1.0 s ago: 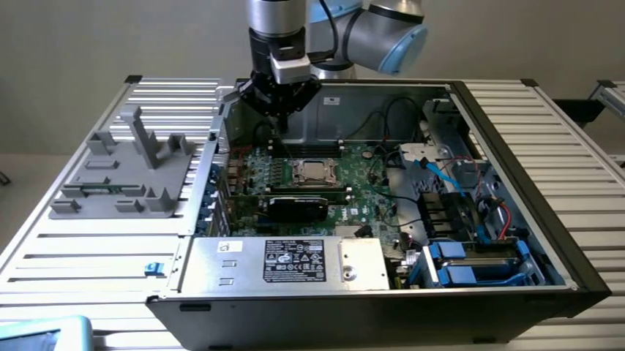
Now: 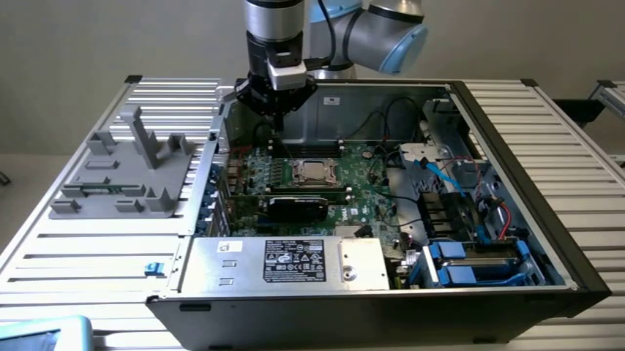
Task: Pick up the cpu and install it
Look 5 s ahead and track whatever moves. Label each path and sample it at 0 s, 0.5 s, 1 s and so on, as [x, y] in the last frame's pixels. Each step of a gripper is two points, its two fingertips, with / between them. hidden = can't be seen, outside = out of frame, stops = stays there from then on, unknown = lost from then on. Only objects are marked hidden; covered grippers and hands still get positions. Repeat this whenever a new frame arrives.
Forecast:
gripper: [278, 128]/[279, 128] [276, 129]/[277, 129] [274, 130]/[275, 130] [274, 132]/[274, 132] [273, 135]/[274, 135] stops

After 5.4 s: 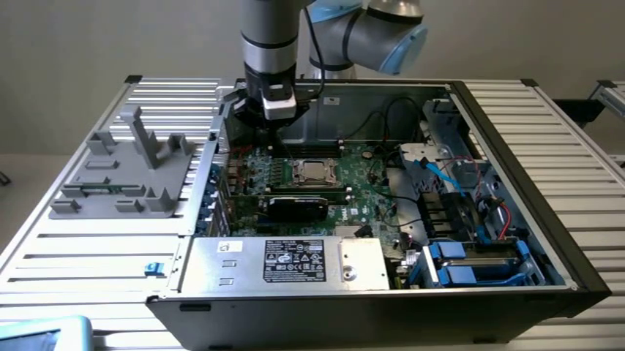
metal CPU socket lever: [285, 148] [286, 148] [287, 147] [288, 147] [289, 146] [291, 146] [293, 145] [297, 146] [305, 147] stops
gripper: [272, 139]/[273, 139] [273, 139]/[274, 139] [276, 138]/[276, 138] [278, 138]/[279, 138] [280, 137]/[281, 137] [282, 136]/[283, 136] [286, 136]/[287, 136] stops

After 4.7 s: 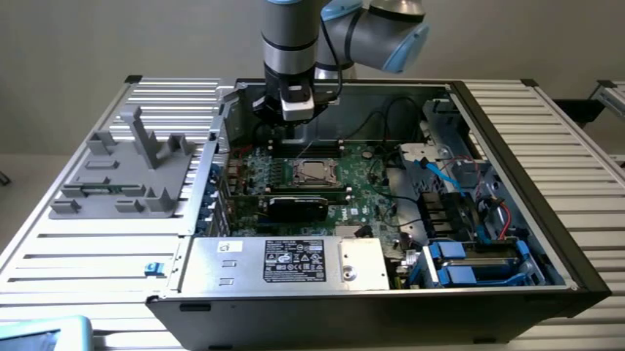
gripper: [289, 135]/[290, 135] [289, 136]/[290, 135] [292, 136]/[292, 136] [294, 138]/[294, 138] [295, 139]/[296, 139] [295, 140]/[295, 140] [295, 140]/[295, 140] [296, 140]/[297, 140] [297, 143]/[298, 143] stops

